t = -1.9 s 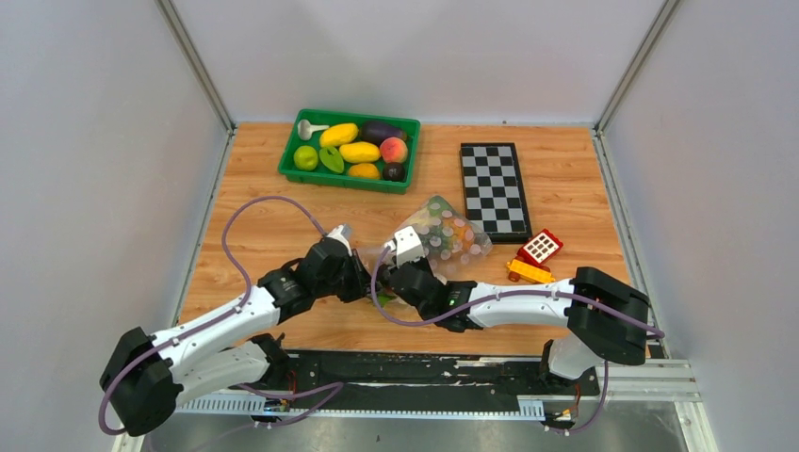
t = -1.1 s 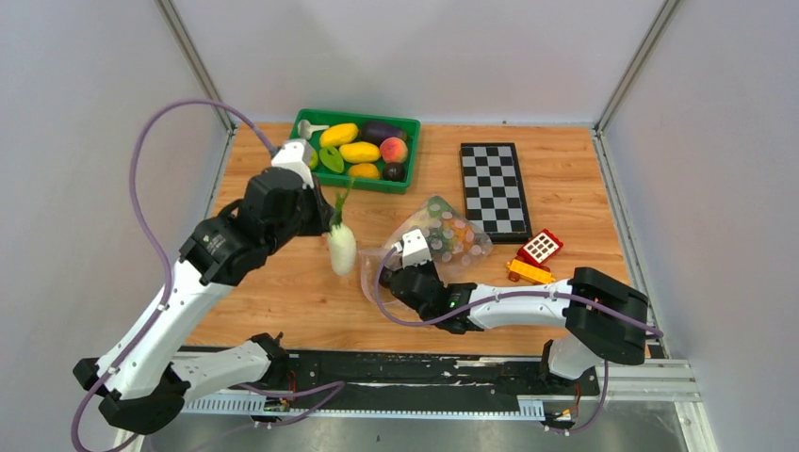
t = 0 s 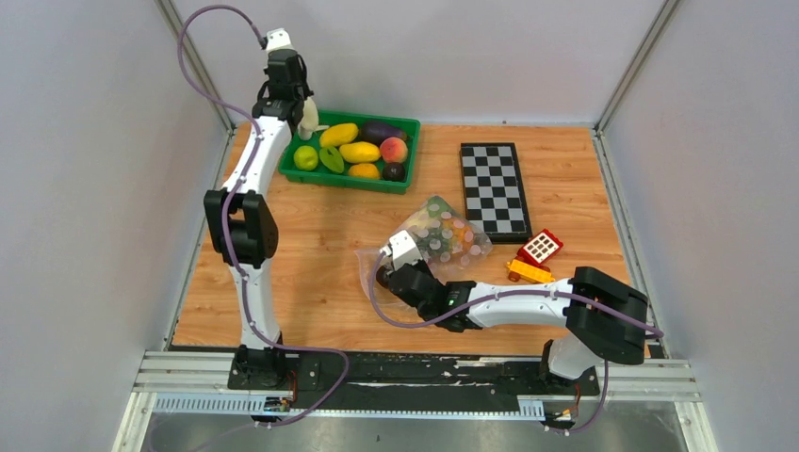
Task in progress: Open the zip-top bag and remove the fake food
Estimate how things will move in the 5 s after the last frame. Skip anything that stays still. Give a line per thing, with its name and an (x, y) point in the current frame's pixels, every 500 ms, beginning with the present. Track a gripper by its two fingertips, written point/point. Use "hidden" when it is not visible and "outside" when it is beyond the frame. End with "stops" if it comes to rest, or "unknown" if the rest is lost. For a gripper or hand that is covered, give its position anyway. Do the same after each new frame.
small white radish with green stem: (308, 116) hidden (302, 141) stops
dark purple round fruit: (386, 276) (386, 276) (387, 278) (389, 280) (392, 282) hidden hidden (353, 214) hidden hidden (322, 164)
robot's left gripper: (296, 83)/(296, 83) (302, 137)/(325, 133) (316, 161)/(344, 155) (340, 236)/(366, 235) (375, 265)/(398, 274) (383, 270)/(406, 278) (380, 277)/(397, 283) (343, 216)/(364, 219) (313, 156)/(333, 152) (313, 155)/(331, 151) (311, 157)/(339, 152)

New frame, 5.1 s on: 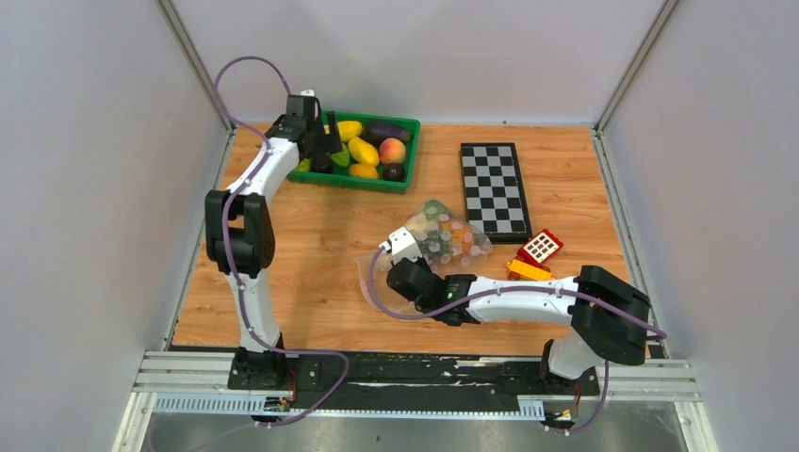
red toy apple: hidden hidden hidden hidden hidden hidden hidden hidden (378, 249) (360, 177) (334, 148)
robot's left gripper: (310, 154)/(339, 148) (328, 199)/(357, 194) (356, 260)/(377, 258) (391, 266)/(405, 264) (399, 273)/(418, 269) (409, 269)/(428, 265) (416, 261)/(427, 259) (402, 262)/(415, 260) (370, 271)/(386, 272) (344, 182)/(363, 181) (324, 142)/(341, 137)
robot's right gripper: (407, 272)/(408, 272) (406, 265)/(407, 264) (408, 257)/(409, 256) (407, 252)/(408, 252) (405, 254)/(406, 254) (410, 252)/(411, 251) (404, 257)/(405, 256) (410, 255)/(411, 254) (423, 256)/(424, 256) (423, 261)/(424, 261) (415, 262)/(416, 262)

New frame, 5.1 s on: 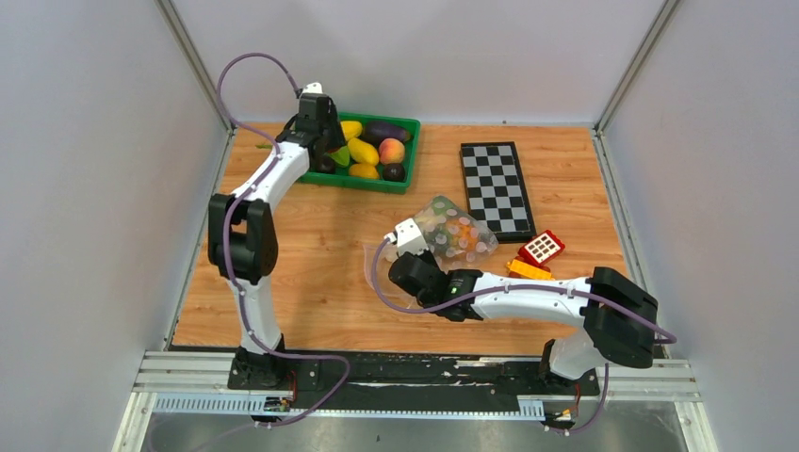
toy pineapple: (456, 236) (456, 236) (456, 236) (456, 236) (455, 238) (455, 240) (457, 240) (457, 239) (457, 239) (449, 241) (414, 258)
robot's left gripper: (321, 142)/(338, 137) (303, 138)/(333, 133) (314, 173)/(347, 167) (356, 243)/(382, 250) (386, 257)/(400, 265) (387, 245)/(405, 252) (390, 244)/(414, 249) (389, 252)/(411, 250) (409, 261)/(421, 257) (415, 255)/(415, 255) (389, 264)/(389, 264)
robot's right gripper: (414, 263)/(416, 262) (413, 264)/(414, 263) (413, 259)/(414, 259) (412, 249)/(413, 249) (413, 249)/(414, 248) (403, 251)/(404, 251) (399, 256)/(400, 255) (397, 250)/(398, 250) (399, 252)/(400, 251) (409, 252)/(410, 252) (420, 247)/(421, 247)

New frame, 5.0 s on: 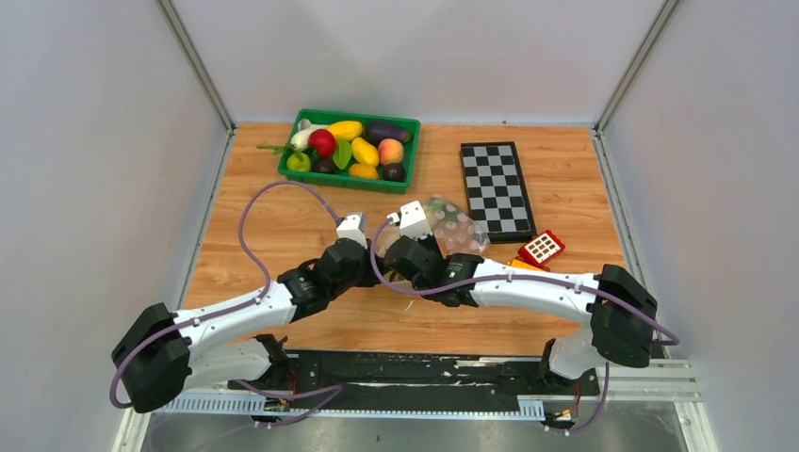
clear polka-dot zip-top bag: (428, 241) (425, 240) (419, 236) (421, 233) (422, 233) (420, 234) (412, 236) (407, 242) (417, 239) stops
toy pineapple: (413, 258) (408, 258) (404, 253) (404, 250) (402, 253) (396, 257) (390, 249) (396, 235) (404, 227) (412, 210) (386, 150)
robot's left gripper: (386, 265)/(386, 265) (379, 262)/(379, 262) (381, 248)/(381, 248) (395, 244)/(395, 244) (381, 256)/(381, 256) (386, 252)/(386, 252) (372, 237)/(372, 237) (369, 228)/(369, 228) (409, 217)/(409, 217) (394, 199)/(394, 199) (368, 150)/(368, 150)
robot's right gripper: (421, 247)/(422, 247) (420, 251)/(421, 250) (421, 254)/(422, 254) (413, 255)/(414, 254) (432, 234)/(434, 234) (424, 247)/(425, 247) (438, 249)/(439, 248) (437, 246)/(438, 245) (433, 244)/(434, 243) (453, 246)/(454, 245) (452, 249)/(453, 248)

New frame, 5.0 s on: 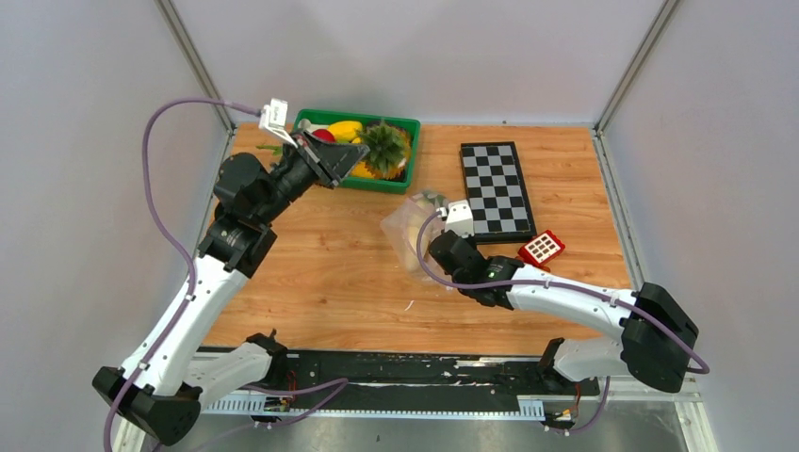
clear polka-dot zip-top bag: (419, 238) (419, 240) (422, 244) (422, 246) (421, 244) (410, 245) (402, 240) (400, 239) (399, 244) (403, 246) (407, 242)
toy pineapple: (386, 149) (367, 118) (357, 127) (354, 140) stops
long cream radish with green leaves: (419, 234) (418, 236) (420, 241) (422, 243) (422, 243) (410, 239) (398, 231) (397, 231) (395, 240) (396, 244) (399, 239)
robot's left gripper: (366, 145)/(366, 145) (356, 117)/(356, 117) (353, 116)/(353, 116) (331, 125)/(356, 133) (320, 129)/(354, 134) (316, 204)/(343, 207) (337, 250)/(348, 250) (366, 271)/(377, 271) (371, 264)/(390, 261) (375, 267)/(397, 263) (386, 264)/(401, 262)
robot's right gripper: (452, 249)/(453, 249) (449, 250)/(450, 249) (455, 252)/(456, 251) (458, 251)/(459, 250) (465, 234)/(466, 233) (417, 247)/(418, 247) (389, 256)/(390, 255) (381, 257)/(382, 256) (378, 253)/(379, 252) (384, 260)/(385, 259) (385, 269)/(386, 269)

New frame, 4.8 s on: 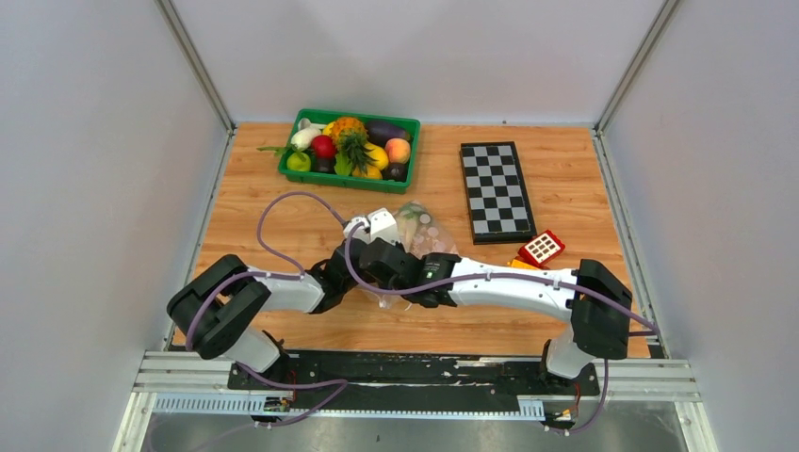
clear polka-dot zip-top bag: (408, 247) (406, 231) (400, 225) (406, 222) (415, 221) (416, 215) (415, 216) (414, 218) (415, 212) (411, 195) (407, 224)
long cream radish with green leaves: (399, 243) (399, 230) (393, 227) (401, 225) (409, 223) (411, 219) (408, 217) (404, 213) (405, 213) (409, 214) (403, 244)
robot's left gripper: (387, 263)/(401, 261) (380, 258)/(396, 257) (376, 259)/(393, 257) (387, 256)/(403, 252) (396, 257)/(409, 248) (399, 252)/(410, 240) (396, 248)/(406, 235) (393, 245)/(404, 234) (398, 243)/(408, 231) (399, 245)/(407, 232) (390, 271)/(402, 261)
robot's right gripper: (379, 268)/(381, 268) (399, 263)/(400, 263) (407, 259)/(408, 259) (405, 260)/(406, 259) (413, 259)/(414, 259) (417, 255)/(419, 254) (411, 255)/(413, 255) (403, 262)/(414, 256) (402, 268)/(427, 258) (407, 275)/(429, 269) (435, 257)/(453, 254)

